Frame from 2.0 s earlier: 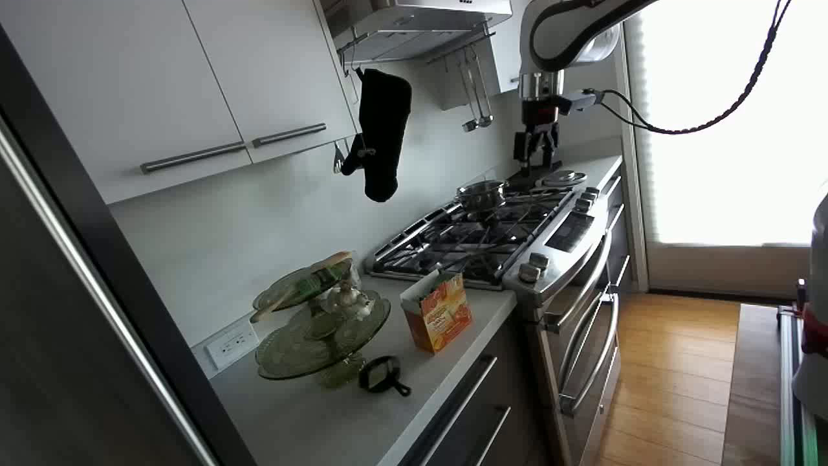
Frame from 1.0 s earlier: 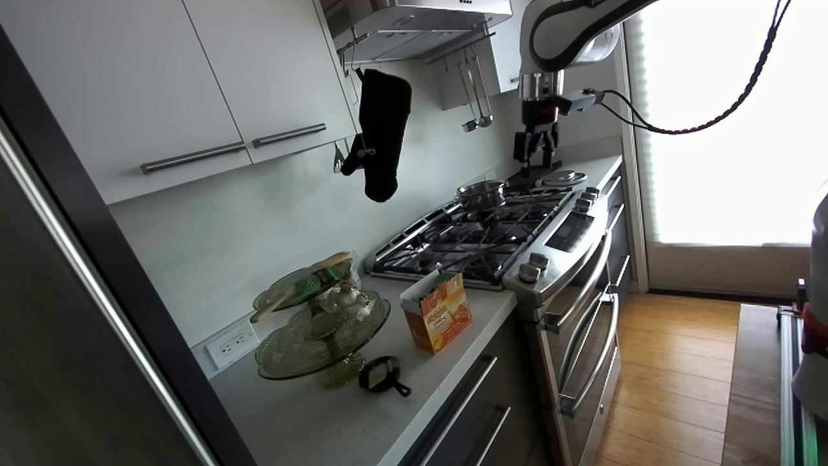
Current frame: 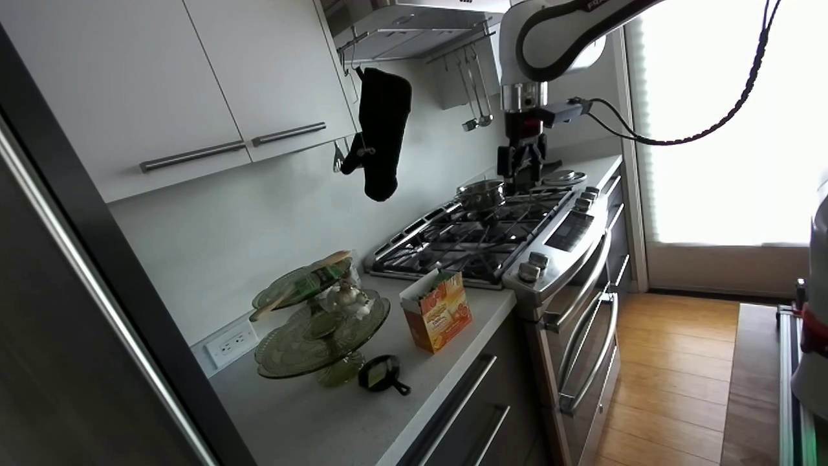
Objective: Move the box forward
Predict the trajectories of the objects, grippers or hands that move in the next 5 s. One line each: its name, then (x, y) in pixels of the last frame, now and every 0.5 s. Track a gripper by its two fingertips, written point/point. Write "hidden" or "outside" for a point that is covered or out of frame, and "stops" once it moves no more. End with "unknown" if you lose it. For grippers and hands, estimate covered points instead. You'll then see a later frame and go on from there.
gripper: (535, 181)/(513, 193) (530, 204)/(504, 218) (530, 202)/(504, 216) (526, 205)/(499, 219) (511, 225)/(483, 238) (502, 242)/(472, 254) (500, 240)/(470, 253) (488, 251)/(458, 263) (477, 256)/(447, 268) (465, 264)/(446, 271) (455, 274)/(450, 277)

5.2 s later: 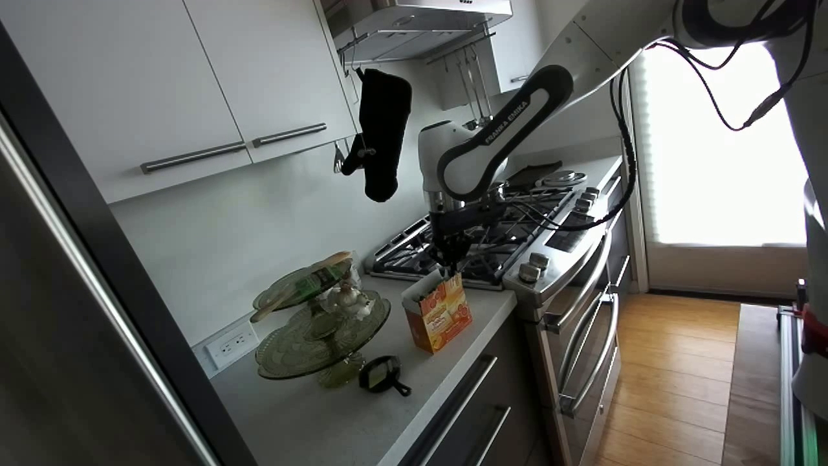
open orange cardboard box: (437, 311) (435, 301) (436, 292) (434, 288) (418, 286) (396, 284) (377, 285) stops
gripper: (453, 275)/(452, 276) (451, 268)/(450, 268) (457, 263)/(456, 263) (456, 263)/(455, 263) (442, 261)/(442, 261) (414, 266)/(414, 265) (395, 267)/(395, 267) (390, 270)/(384, 265) (404, 262)/(384, 249) (430, 246)/(401, 238) (461, 236)/(428, 237)

